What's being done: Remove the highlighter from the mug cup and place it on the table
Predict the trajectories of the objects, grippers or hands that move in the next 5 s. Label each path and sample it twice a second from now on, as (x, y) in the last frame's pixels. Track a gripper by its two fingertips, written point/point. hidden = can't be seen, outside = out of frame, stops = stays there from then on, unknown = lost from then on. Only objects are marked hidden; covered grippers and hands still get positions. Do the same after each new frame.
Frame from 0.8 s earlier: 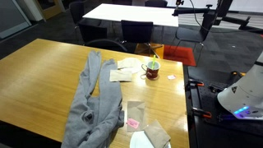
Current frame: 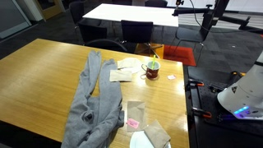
gripper: (213, 15)/(212, 25) (192, 22)/(185, 30) (176, 32)/(164, 38) (171, 40)/(158, 43) (171, 45)/(157, 47) (168, 50)/(155, 51) (162, 52)/(150, 52) (159, 54)/(147, 54) (156, 58)/(147, 58) (151, 59)/(149, 59) (151, 52)/(149, 52)

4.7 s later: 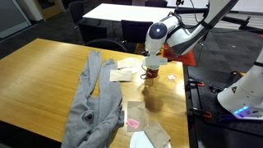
yellow-green highlighter: (152, 65) (153, 58) (153, 51) (157, 59) (161, 68) (163, 75) (161, 79) (158, 82) (155, 86) (153, 89) (153, 90)
gripper: (150, 57)/(148, 57) (151, 45)/(149, 45) (149, 39)/(147, 40) (148, 51)/(147, 53) (151, 62)/(150, 63) (153, 70)/(152, 72) (152, 75)/(151, 77) (149, 79)/(149, 81) (148, 81)/(147, 84) (145, 73)/(142, 83) (146, 59)/(142, 71)

